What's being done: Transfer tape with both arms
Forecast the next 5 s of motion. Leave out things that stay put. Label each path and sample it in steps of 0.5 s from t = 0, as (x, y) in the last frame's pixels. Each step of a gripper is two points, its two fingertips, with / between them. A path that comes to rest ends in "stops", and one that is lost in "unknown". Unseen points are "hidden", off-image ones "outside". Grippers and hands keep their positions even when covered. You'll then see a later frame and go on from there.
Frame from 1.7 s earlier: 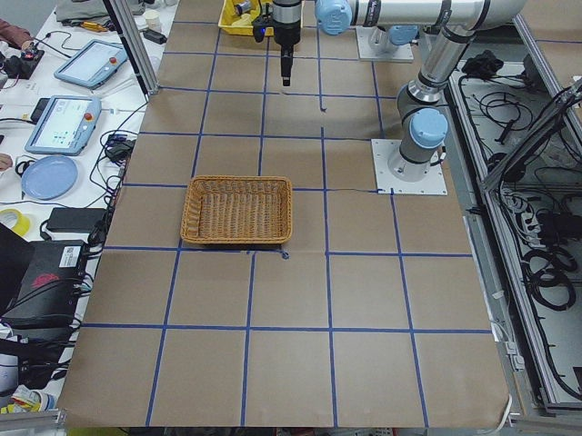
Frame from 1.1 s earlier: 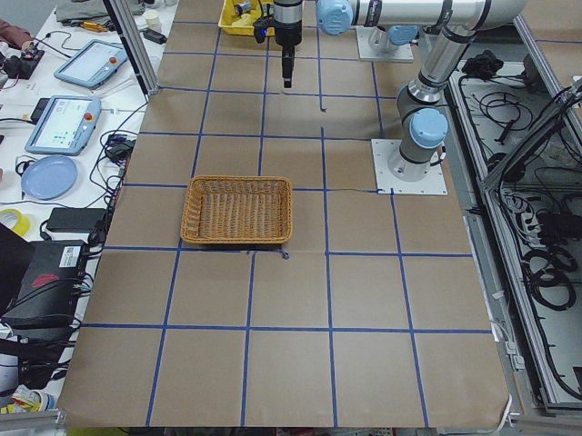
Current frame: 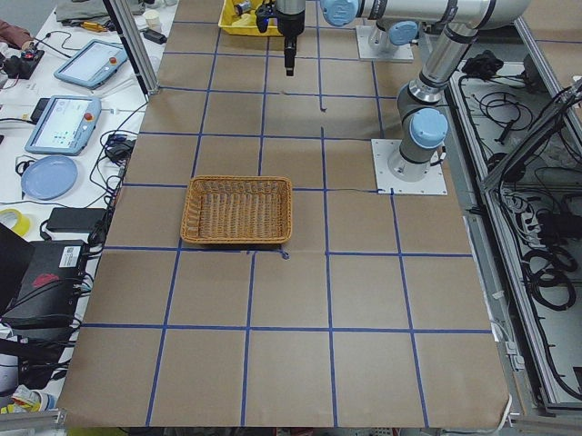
robot's right gripper: outside outside outside outside outside outside (270, 6)/outside (269, 10)/(265, 4) (265, 4)/(263, 1) outside (235, 2)/outside

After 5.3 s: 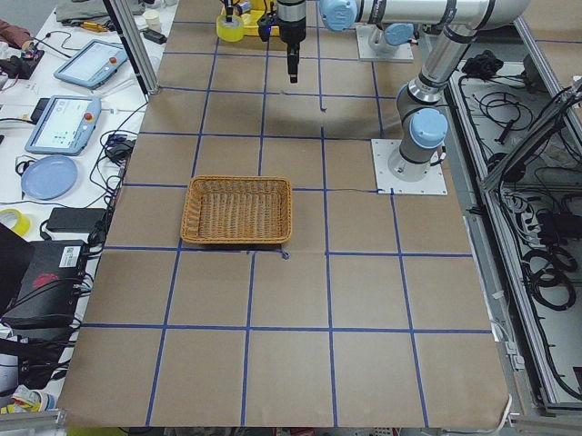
yellow tape roll: (230, 28) (227, 48) (225, 67) (222, 87) (222, 88) (222, 88) (222, 88) (222, 88) (221, 88) (218, 89) (215, 89)
robot's left gripper: (294, 83)/(295, 66) (294, 84)/(295, 66) (292, 84)/(293, 67) (285, 91)/(284, 73) (270, 95)/(271, 77) (234, 91)/(237, 72) (220, 94)/(224, 75) (218, 100)/(223, 83) (221, 99)/(224, 89) (220, 88)/(222, 84) (207, 89)/(208, 85)
robot's right gripper: (230, 24)/(230, 22) (220, 64)/(220, 61) (222, 79)/(222, 76) (222, 81)/(222, 73) (227, 53)/(226, 39) (259, 10)/outside outside outside outside outside outside

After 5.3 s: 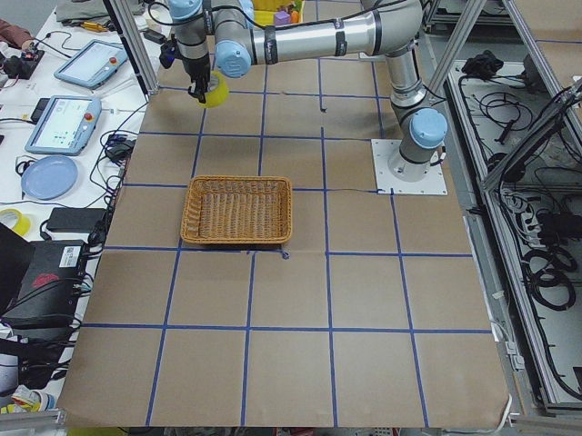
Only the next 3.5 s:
yellow tape roll: (213, 89) (226, 151) (236, 195) (240, 202) (244, 209) stops
robot's left gripper: (204, 116)/(206, 111) (219, 181)/(221, 175) (231, 211)/(233, 206) (236, 218)/(241, 206) (238, 196)/(245, 173) (243, 123)/(245, 103) (258, 77)/(260, 60) (264, 71)/(266, 54)

